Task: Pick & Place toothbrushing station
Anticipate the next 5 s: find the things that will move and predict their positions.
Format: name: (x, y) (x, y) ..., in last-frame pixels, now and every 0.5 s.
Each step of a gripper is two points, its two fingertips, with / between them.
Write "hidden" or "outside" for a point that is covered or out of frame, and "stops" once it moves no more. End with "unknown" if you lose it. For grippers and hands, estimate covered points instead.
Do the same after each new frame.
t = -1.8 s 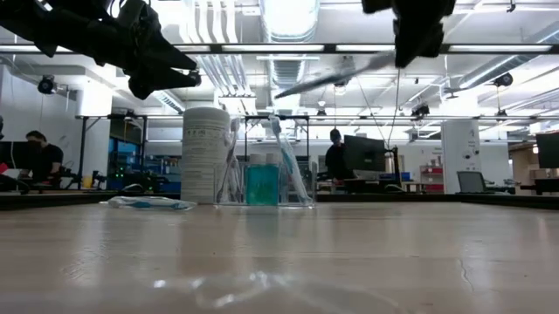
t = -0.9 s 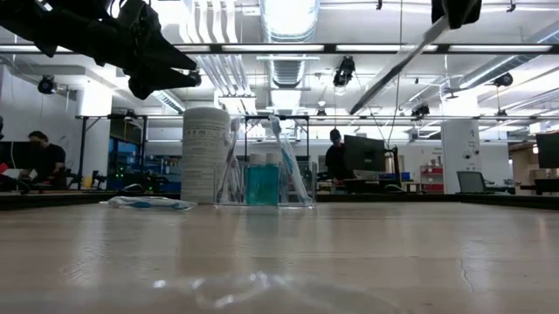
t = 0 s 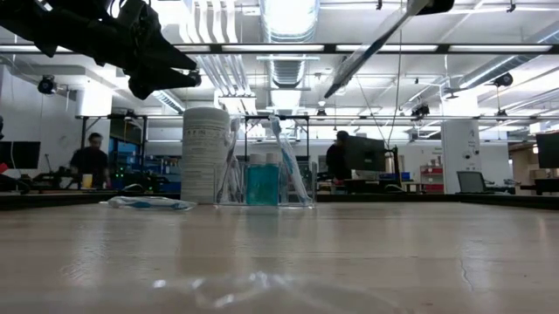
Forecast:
wrapped blue and white toothbrush: (375, 46) (376, 53) (376, 53) (376, 53) (376, 53) (374, 52) (366, 48) (358, 41) (348, 35) (337, 42) (329, 62)
robot's left gripper: (195, 83)/(196, 67) (196, 82)/(197, 64) (196, 81)/(199, 57) (198, 80)/(201, 58) (228, 28)/(223, 12) (280, 46)/(273, 36) (310, 48)/(304, 43) (312, 47)/(305, 42) (315, 36)/(306, 29) (325, 20)/(319, 3) (333, 28)/(328, 9)
robot's right gripper: outside outside outside outside outside outside outside (434, 14)/(434, 14) (428, 20)/(428, 20) (411, 31)/(411, 31) (398, 49)/(398, 49)

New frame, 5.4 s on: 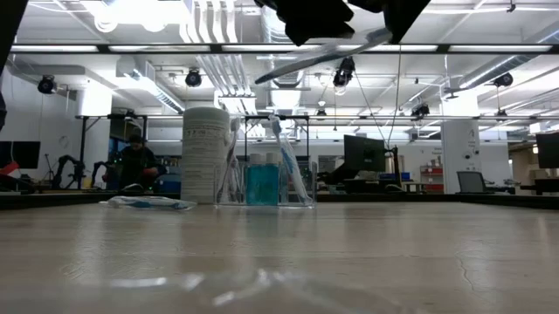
wrapped blue and white toothbrush: (324, 55) (304, 19) (305, 27) (303, 28) (301, 29) (300, 28) (300, 28) stops
robot's right gripper: (394, 44)/(394, 44) (372, 4)/(371, 5) (371, 13)/(370, 14) (368, 14)/(368, 14) (368, 13)/(368, 14) (370, 12)/(370, 12) (371, 11)/(371, 11) (371, 11)/(371, 12) (374, 7)/(374, 7) (376, 11)/(376, 11) (381, 12)/(381, 12)

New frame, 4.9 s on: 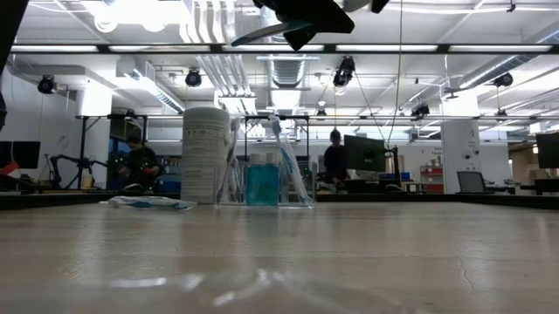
wrapped blue and white toothbrush: (300, 24) (300, 24) (300, 24) (300, 24) (300, 24) (300, 24) (300, 24) (300, 24) (300, 24) (301, 22) (313, 12)
robot's right gripper: (378, 11)/(378, 11) (386, 14)/(386, 14) (385, 13)/(385, 13) (384, 13)/(384, 13) (383, 13)/(383, 13) (383, 12)/(383, 13) (383, 12)/(383, 13) (388, 8)/(380, 16) (389, 6)/(379, 18) (388, 7)/(379, 17) outside

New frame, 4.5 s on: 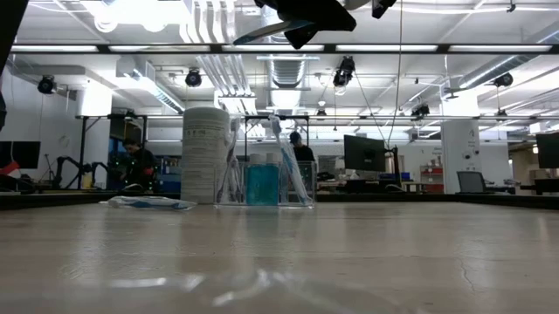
wrapped blue and white toothbrush: (301, 22) (313, 12) (318, 3) (302, 2) (285, 1) (276, 6) (276, 11) (276, 11) (276, 13) (276, 15) (276, 18)
robot's left gripper: (349, 25)/(349, 24) (354, 22)/(354, 21) outside outside outside outside outside stops
robot's right gripper: (388, 7)/(379, 17) outside outside outside outside outside outside outside outside outside outside

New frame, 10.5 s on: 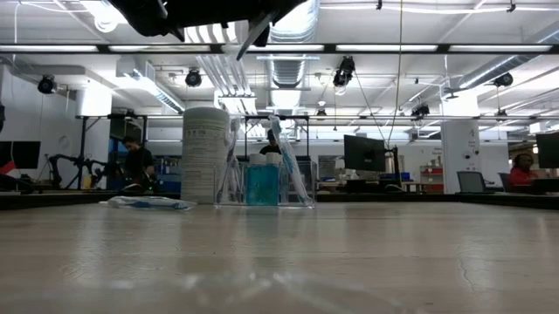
wrapped blue and white toothbrush: (273, 13) (275, 17) (277, 16) (278, 13) (282, 13) (291, 17) (293, 21) (294, 28) (284, 39) (275, 62) (291, 81)
robot's left gripper: outside (316, 6)/outside outside outside outside outside outside outside outside outside outside
robot's right gripper: outside outside outside outside outside outside outside outside outside (287, 12)/(287, 12) (294, 33)/(294, 33)

